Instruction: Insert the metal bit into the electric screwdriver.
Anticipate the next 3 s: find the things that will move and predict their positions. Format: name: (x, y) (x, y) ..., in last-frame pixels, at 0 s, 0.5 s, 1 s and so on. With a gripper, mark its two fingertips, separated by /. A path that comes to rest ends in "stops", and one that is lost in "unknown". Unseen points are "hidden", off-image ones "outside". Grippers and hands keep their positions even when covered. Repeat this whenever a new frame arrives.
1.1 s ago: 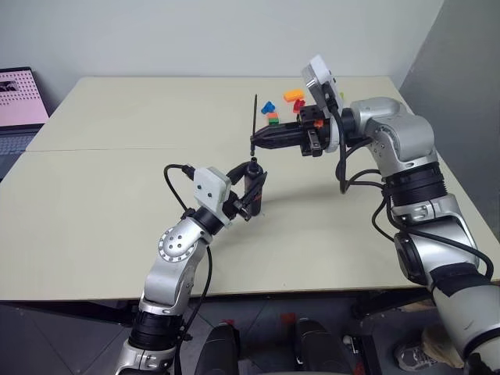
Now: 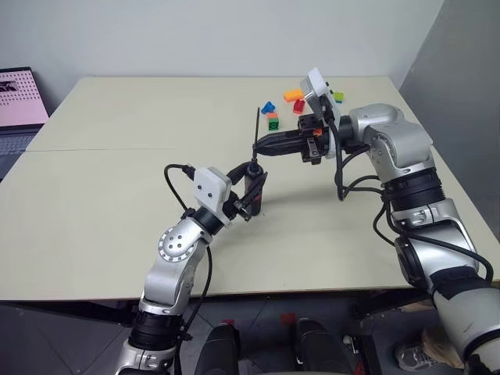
long metal bit: (256, 136) (256, 139) (254, 144) (263, 112) (287, 181) (293, 201) (293, 201)
black electric screwdriver: (254, 188) (254, 188) (254, 188) (236, 150) (240, 178) (242, 187) (242, 187)
left gripper: (249, 163)/(266, 173) (249, 163)/(266, 173) (249, 163)/(266, 173) (241, 129)/(256, 141) (251, 173)/(251, 187) (234, 168)/(236, 193) (213, 151)/(220, 186)
right gripper: (254, 145)/(253, 149) (253, 148)/(253, 154) (252, 152)/(252, 161) (311, 115)/(304, 142) (338, 154)/(332, 186) (349, 166)/(343, 198) (357, 166)/(348, 197)

